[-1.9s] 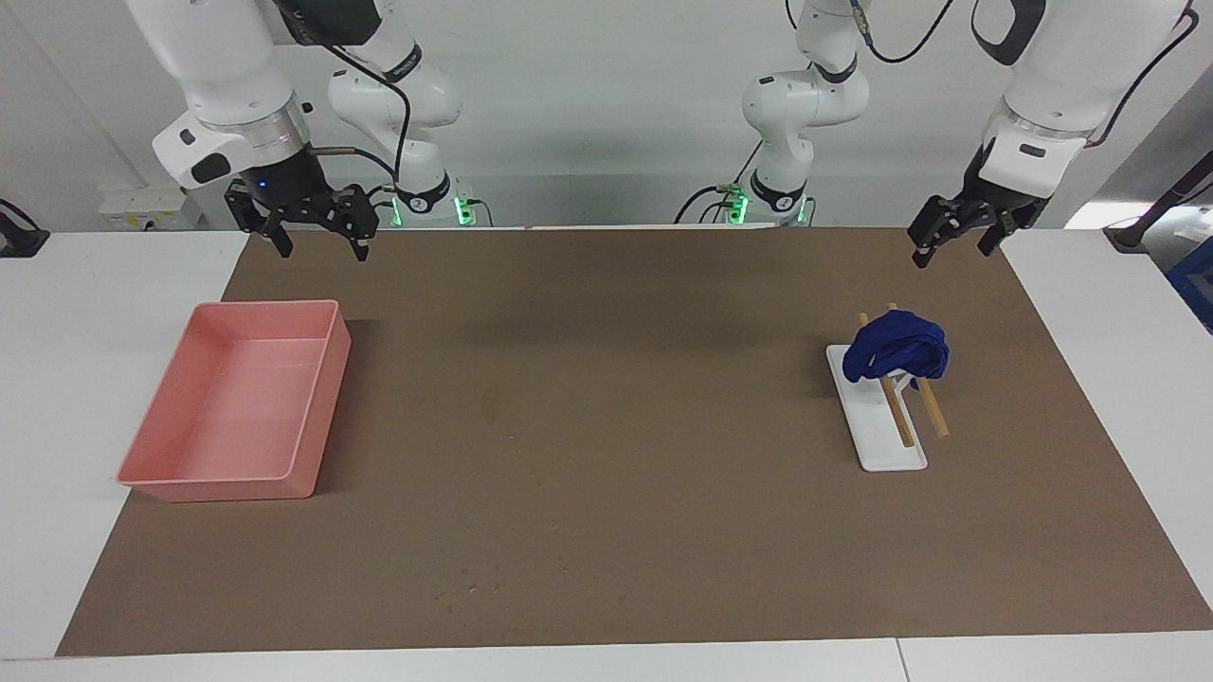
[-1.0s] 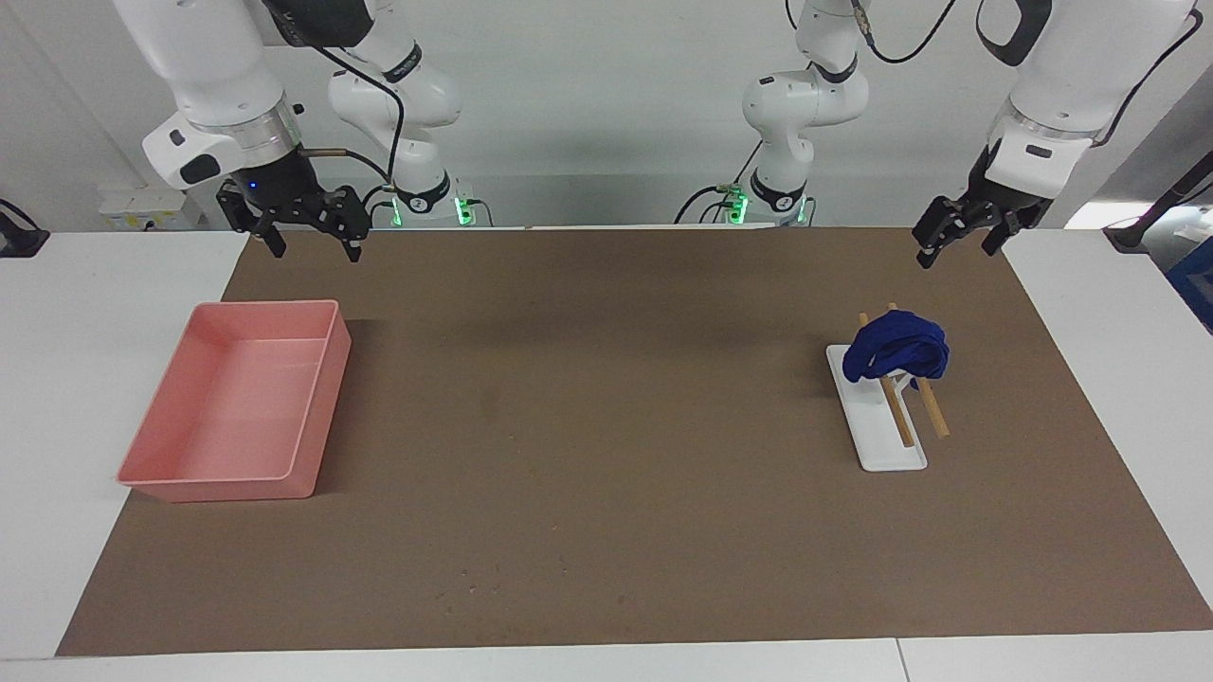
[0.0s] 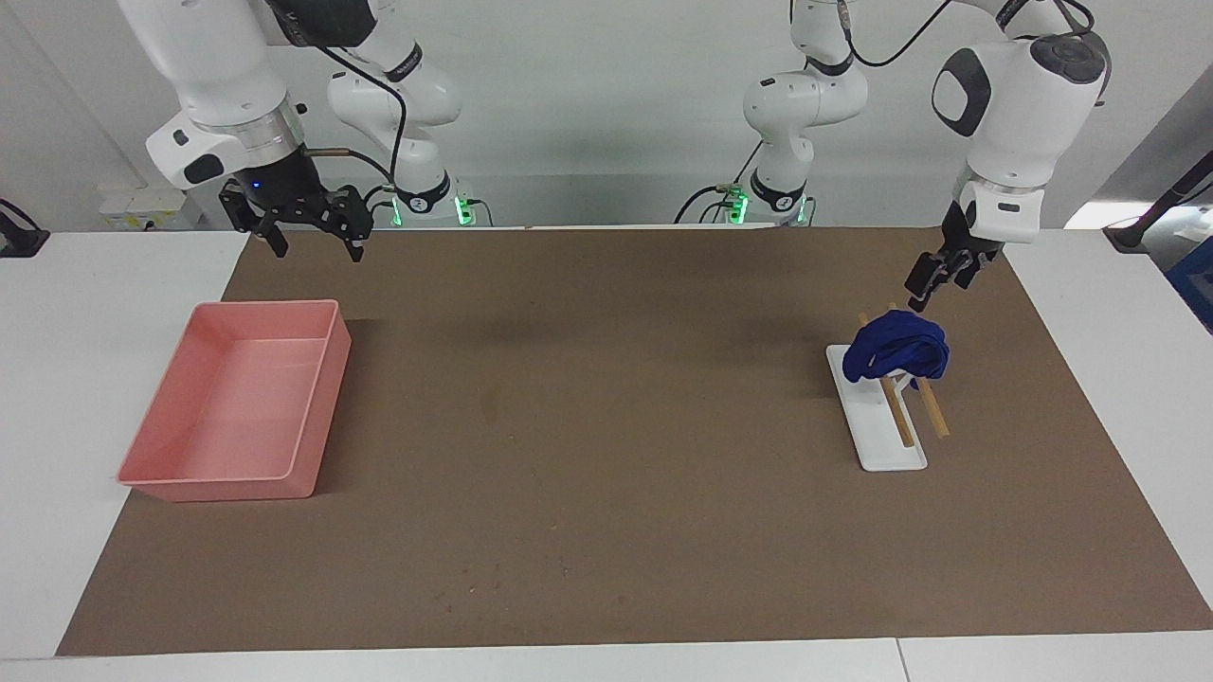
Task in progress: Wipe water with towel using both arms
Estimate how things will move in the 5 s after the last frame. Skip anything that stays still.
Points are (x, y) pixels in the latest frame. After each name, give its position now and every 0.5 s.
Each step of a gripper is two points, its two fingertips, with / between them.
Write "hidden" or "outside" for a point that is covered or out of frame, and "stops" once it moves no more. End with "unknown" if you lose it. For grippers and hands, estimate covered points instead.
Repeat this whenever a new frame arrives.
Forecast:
blue towel: (897, 347) (897, 347) (896, 347) (895, 348) (893, 349) (807, 347) (739, 347) (638, 321) (582, 300) (575, 294) (575, 294)
robot's left gripper: (919, 307)/(962, 285) (914, 343)/(946, 315) (918, 363)/(937, 332) (923, 356)/(928, 348) (897, 344)/(900, 336) (811, 332)/(809, 323) (756, 324)/(748, 315) (657, 297)/(648, 289) (591, 269)/(582, 261) stops
robot's right gripper: (285, 251)/(355, 256) (278, 246)/(348, 251) (275, 234)/(346, 240) (280, 242)/(349, 248) (281, 248)/(349, 256) (287, 253)/(355, 262) (356, 259)/(414, 271) (457, 273)/(497, 293) (526, 274)/(558, 303) (545, 269)/(574, 299) (561, 285)/(569, 294)

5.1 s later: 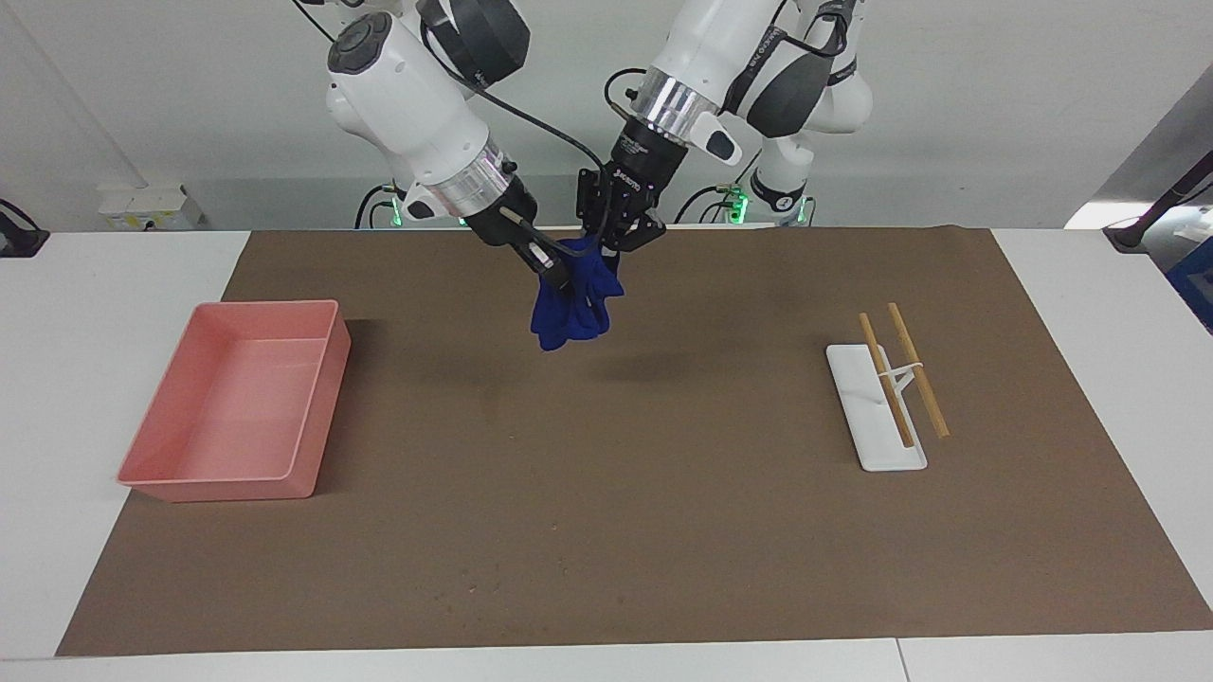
blue towel: (574, 294) (569, 295) (521, 329) (483, 375) (463, 479) (487, 493) (491, 470) (490, 434) (486, 393) (485, 358) (451, 329)
robot's left gripper: (590, 270)/(581, 262) (597, 274)/(577, 256) (631, 281)/(584, 242) (719, 303)/(673, 262) (804, 302)/(781, 256) (878, 299)/(868, 253) (897, 276)/(918, 241) (881, 265)/(932, 238) (864, 252)/(927, 234) (863, 253)/(925, 236) (874, 246)/(936, 236)
robot's right gripper: (563, 288)/(568, 292) (558, 290)/(561, 294) (506, 324)/(509, 327) (465, 382)/(470, 385) (446, 471)/(453, 473) (476, 488)/(482, 490) (484, 457)/(490, 459) (474, 417)/(480, 418) (467, 381)/(472, 383) (467, 338)/(473, 340) (440, 320)/(446, 322)

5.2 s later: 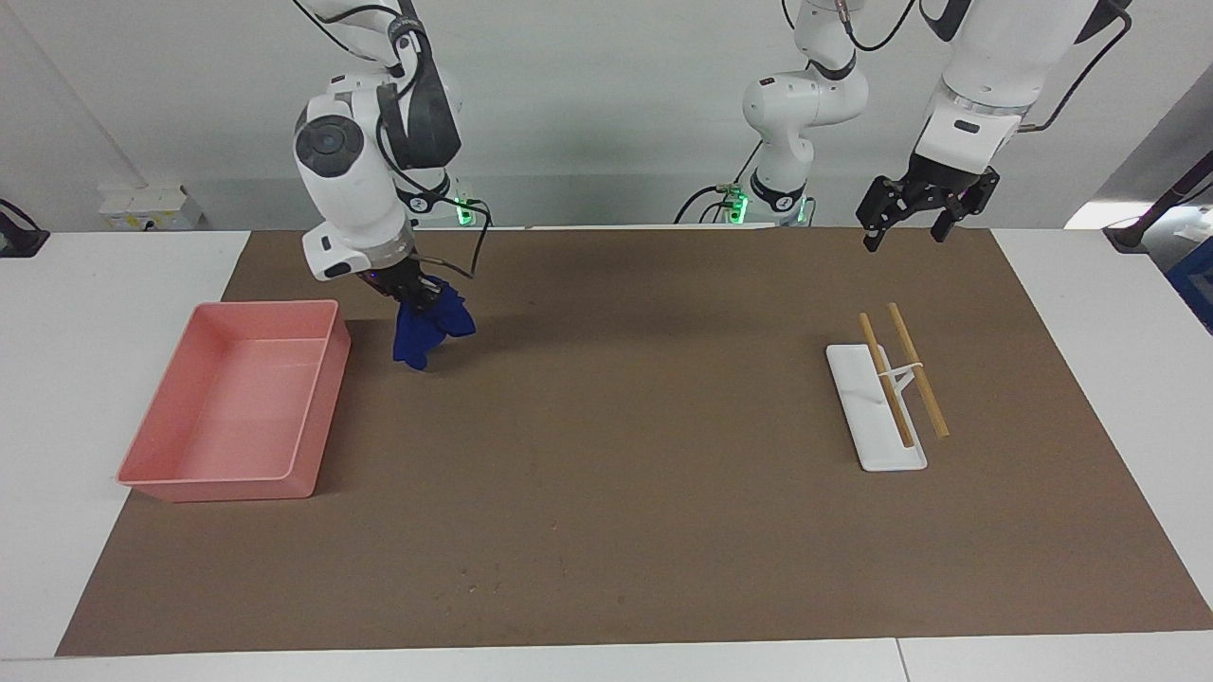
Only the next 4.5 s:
blue towel: (432, 320) (327, 320) (264, 341) (270, 365) (281, 371) stops
robot's left gripper: (874, 246)/(936, 236) (904, 251)/(964, 238) (888, 250)/(950, 239) (846, 246)/(911, 238) (807, 240)/(874, 236) (846, 243)/(911, 236) (860, 231)/(924, 221) stops
robot's right gripper: (412, 309)/(418, 311) (296, 302)/(302, 304) (236, 335)/(242, 337) (257, 358)/(264, 361) (230, 339)/(272, 351) (281, 315)/(335, 325) (306, 275)/(367, 287) (290, 260)/(353, 273) stops

